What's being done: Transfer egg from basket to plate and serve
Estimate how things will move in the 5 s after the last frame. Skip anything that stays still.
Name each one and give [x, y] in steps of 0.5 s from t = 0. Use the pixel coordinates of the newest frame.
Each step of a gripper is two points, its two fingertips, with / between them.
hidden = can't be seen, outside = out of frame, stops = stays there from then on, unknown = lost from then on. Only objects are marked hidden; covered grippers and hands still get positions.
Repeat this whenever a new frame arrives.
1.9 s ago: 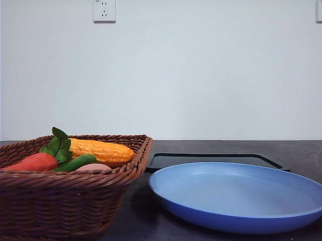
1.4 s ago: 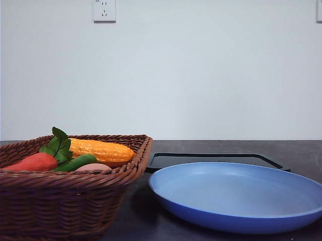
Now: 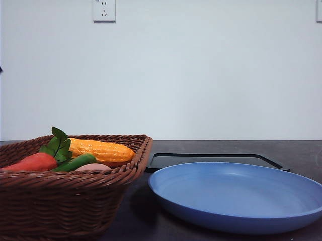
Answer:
brown egg: [94, 179] [94, 179] [94, 179] [94, 179] [94, 179] [94, 179] [94, 179] [89, 179] [92, 153] [161, 70] [237, 98]
blue plate: [238, 197] [238, 197] [236, 197] [237, 190] [253, 165] [261, 154] [262, 154] [262, 154] [258, 149] [251, 143] [242, 143]
robot's left gripper: outside [23, 79]/[38, 59] [23, 79]/[38, 59] [28, 79]/[47, 52] [54, 113]/[78, 89] [92, 152]/[121, 143] [91, 188]/[117, 186] [93, 201]/[108, 201] [102, 174]/[112, 173] [172, 61]/[181, 55] [254, 102]/[269, 98]
robot's right gripper: outside [302, 148]/[318, 157] [287, 186]/[296, 192] [297, 192]/[297, 192] [319, 148]/[319, 148] outside outside outside outside [320, 135]/[320, 135] [317, 138]/[317, 138]

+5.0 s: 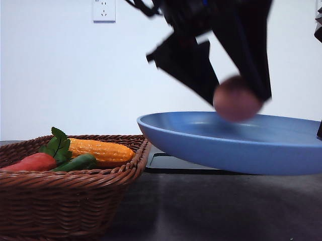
brown egg: [237, 98] [240, 128] [236, 120] [230, 130] [225, 140] [219, 150] [210, 148] [197, 148] [193, 147] stops
blue plate: [242, 143] [246, 150] [240, 144] [231, 148] [223, 151] [214, 155] stops
robot's left gripper: [254, 102]/[269, 98] [244, 129]/[282, 121] [236, 114]/[273, 103] outside outside outside outside outside outside outside outside
robot's right gripper: [317, 138]/[317, 138] [321, 140]/[321, 140] [321, 140]/[321, 140] [293, 129]/[293, 129] [265, 125]/[265, 125] [253, 155]/[253, 155] [247, 150]/[259, 157] [269, 92]/[271, 93] [265, 22]/[265, 22] [266, 33]/[266, 33] [276, 60]/[276, 60]

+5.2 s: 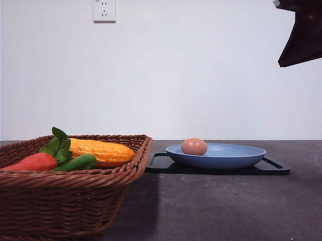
robot's right gripper: [276, 60]/[276, 60] [276, 60]/[276, 60] [276, 60]/[276, 60] [276, 60]/[276, 60] [276, 60]/[276, 60] [283, 60]/[283, 60] outside outside outside stops

